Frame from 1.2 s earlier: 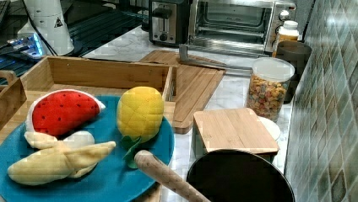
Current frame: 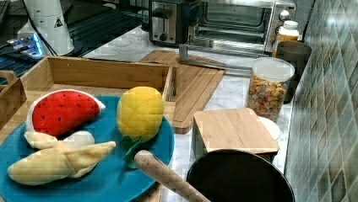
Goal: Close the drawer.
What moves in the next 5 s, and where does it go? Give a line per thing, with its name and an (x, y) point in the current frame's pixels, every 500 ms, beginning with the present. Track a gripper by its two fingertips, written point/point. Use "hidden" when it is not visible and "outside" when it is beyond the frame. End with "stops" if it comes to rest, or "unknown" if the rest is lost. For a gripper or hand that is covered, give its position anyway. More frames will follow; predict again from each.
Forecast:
wooden drawer: (101, 84) (101, 84) (101, 84) (101, 84) (101, 84) (101, 84) (101, 84) (98, 88) (91, 99) hidden hidden
robot gripper: (191, 37)/(194, 28) (181, 41)/(182, 34) (170, 45)/(171, 40) (160, 48)/(159, 45) (152, 55)/(152, 52) (136, 59)/(137, 56) (121, 63)/(123, 60) (110, 69)/(112, 66) (101, 79)/(103, 77) (97, 91)/(99, 89) (93, 98)/(95, 96)

